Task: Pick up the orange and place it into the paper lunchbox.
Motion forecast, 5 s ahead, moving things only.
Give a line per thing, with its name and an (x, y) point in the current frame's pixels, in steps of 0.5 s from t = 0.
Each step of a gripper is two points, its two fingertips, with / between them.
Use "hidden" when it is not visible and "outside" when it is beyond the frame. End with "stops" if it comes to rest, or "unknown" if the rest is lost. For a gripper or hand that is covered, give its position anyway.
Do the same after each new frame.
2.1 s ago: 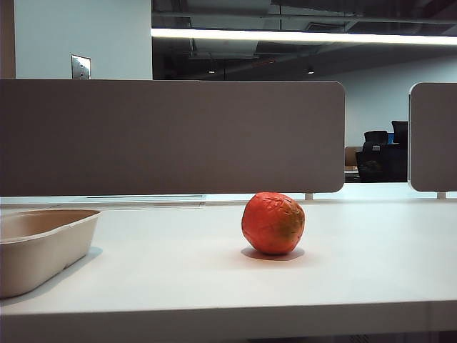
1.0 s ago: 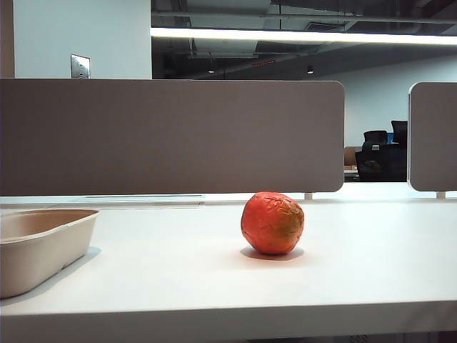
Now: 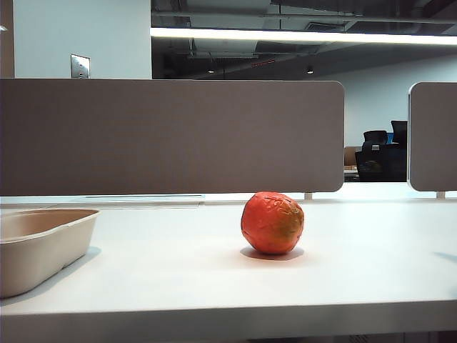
beige paper lunchbox: (27, 250) (27, 250) (27, 250) (27, 250) (33, 244) (54, 235) (76, 228) (94, 235) (104, 236) stops
robot's left gripper: outside (17, 107)/(18, 107) outside/(29, 211) outside/(4, 238) outside (29, 223)/(31, 222) (42, 236)/(43, 235) (65, 244)/(68, 242) (39, 191)/(79, 177) (27, 38)/(28, 37) (24, 16)/(24, 15)
robot's right gripper: outside outside outside outside outside outside outside outside outside (344, 31)/(344, 31) (252, 120)/(291, 135)

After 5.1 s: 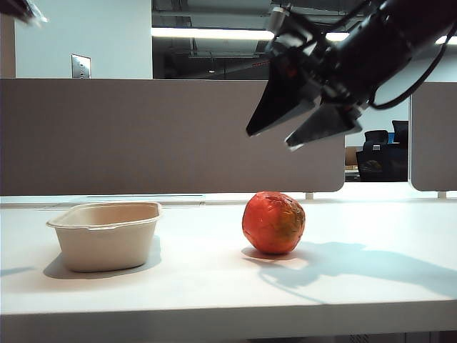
wrinkled orange: (273, 223) (273, 223) (272, 224) (225, 164) (173, 144) (133, 170) (109, 195) (107, 220) (110, 223) stops
robot's left gripper: (27, 23)/(27, 23) (50, 25)/(50, 25) (50, 26)/(51, 26) (46, 32)/(46, 32) (43, 35)/(44, 34) (43, 35)/(44, 34) (43, 35)/(43, 35) (42, 36)/(43, 35) outside outside outside
robot's right gripper: (245, 131)/(284, 144) (236, 165)/(274, 172) (239, 214)/(276, 213) (228, 180)/(254, 182) (121, 130)/(154, 136) (82, 161)/(118, 163) (75, 190)/(121, 190) (113, 109)/(131, 115) (353, 55)/(353, 55) (392, 112)/(392, 112) (380, 106)/(380, 106)

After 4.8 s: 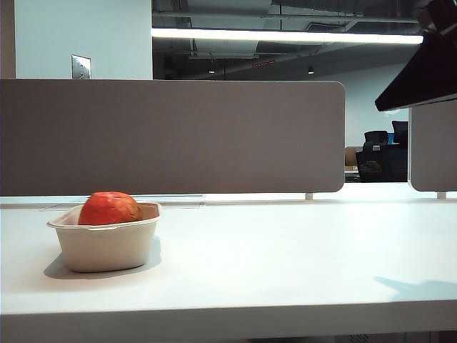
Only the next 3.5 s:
robot's right gripper: (380, 105)/(380, 105) (380, 106)/(380, 106) (379, 106)/(379, 106) (379, 106)/(379, 106) (394, 100)/(394, 100) outside outside outside

